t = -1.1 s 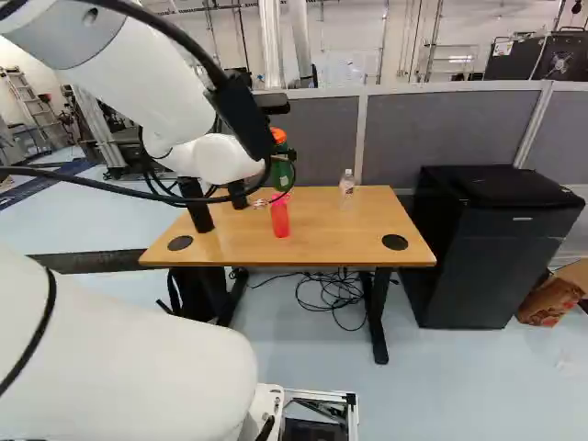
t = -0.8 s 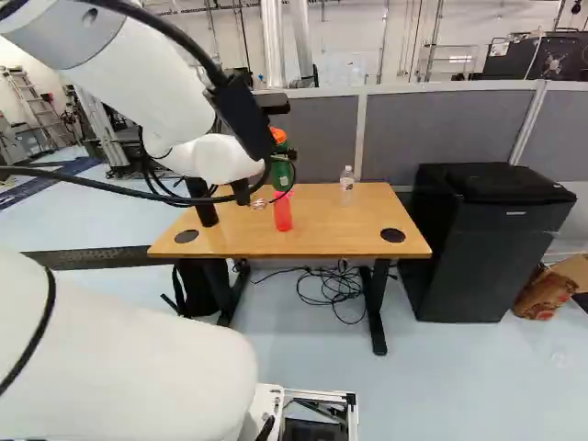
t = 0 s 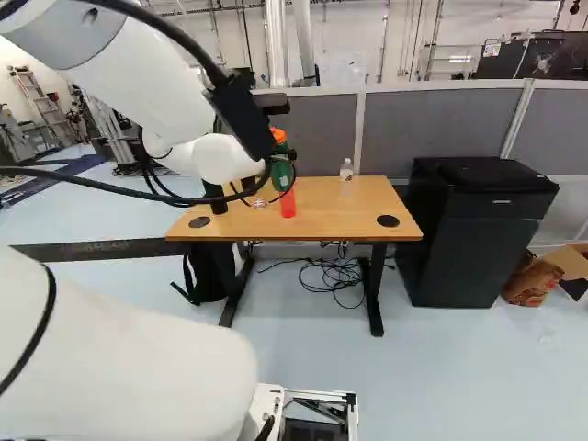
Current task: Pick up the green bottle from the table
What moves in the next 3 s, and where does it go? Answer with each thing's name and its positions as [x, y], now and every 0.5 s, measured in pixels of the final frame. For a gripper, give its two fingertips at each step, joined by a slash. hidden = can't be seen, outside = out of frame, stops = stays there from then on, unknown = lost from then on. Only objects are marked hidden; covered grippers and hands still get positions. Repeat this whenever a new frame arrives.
green bottle with orange cap: [280, 160] [280, 160] [280, 162] [278, 176] [276, 196] [272, 213] [270, 221]
black robot gripper: [267, 154]/[293, 154] [267, 154]/[293, 154] [267, 156]/[293, 156] [266, 171]/[292, 171] [263, 192]/[289, 192] [260, 211]/[285, 211] [258, 219]/[284, 219]

